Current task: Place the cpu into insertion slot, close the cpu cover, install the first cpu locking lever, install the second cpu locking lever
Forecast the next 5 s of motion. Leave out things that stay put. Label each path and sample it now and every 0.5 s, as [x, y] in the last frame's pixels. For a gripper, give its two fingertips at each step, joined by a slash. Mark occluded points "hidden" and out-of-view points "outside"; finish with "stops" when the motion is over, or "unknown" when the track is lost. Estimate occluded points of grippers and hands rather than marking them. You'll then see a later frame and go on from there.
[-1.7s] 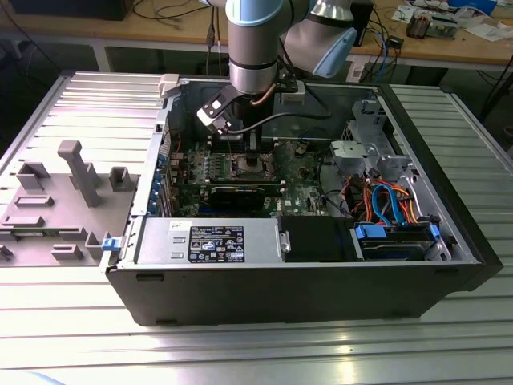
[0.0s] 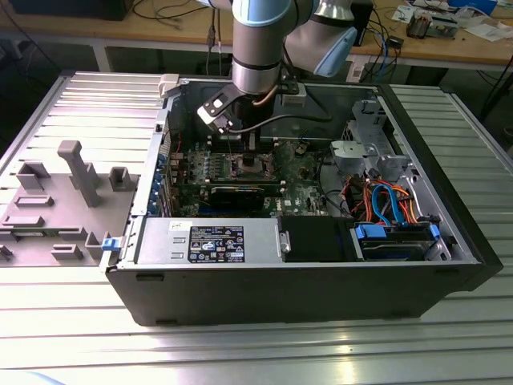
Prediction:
gripper: [248, 164]/[248, 163] [248, 163]/[248, 163] [248, 162]/[248, 162] [249, 160]/[249, 160] [249, 159]/[249, 159] [249, 157]/[249, 157] [249, 155]/[249, 155] [249, 153]/[249, 153] [249, 151]/[249, 151] stops

